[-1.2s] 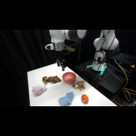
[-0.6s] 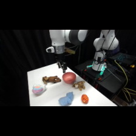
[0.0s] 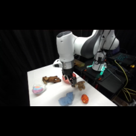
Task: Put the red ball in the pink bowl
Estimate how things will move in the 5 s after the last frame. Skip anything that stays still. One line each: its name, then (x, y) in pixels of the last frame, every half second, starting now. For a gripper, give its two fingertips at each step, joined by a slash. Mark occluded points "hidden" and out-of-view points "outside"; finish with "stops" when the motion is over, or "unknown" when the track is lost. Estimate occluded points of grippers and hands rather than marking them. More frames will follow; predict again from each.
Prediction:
red-orange patterned ball: (85, 99) (85, 99) (85, 99) (85, 99) (85, 99) (85, 100) (84, 99) (79, 92) (74, 84) (73, 80) (72, 75)
gripper: (66, 79)/(72, 86) (73, 85)/(81, 92) (78, 89)/(87, 96) (79, 92)/(87, 99) (80, 95)/(89, 102) (84, 98)/(88, 101) (85, 99)/(86, 99) (78, 91)/(79, 92) (71, 80)/(72, 81) (71, 75)/(71, 75) (72, 73)/(72, 74)

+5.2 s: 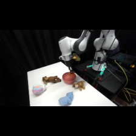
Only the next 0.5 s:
red-orange patterned ball: (72, 74) (71, 79)

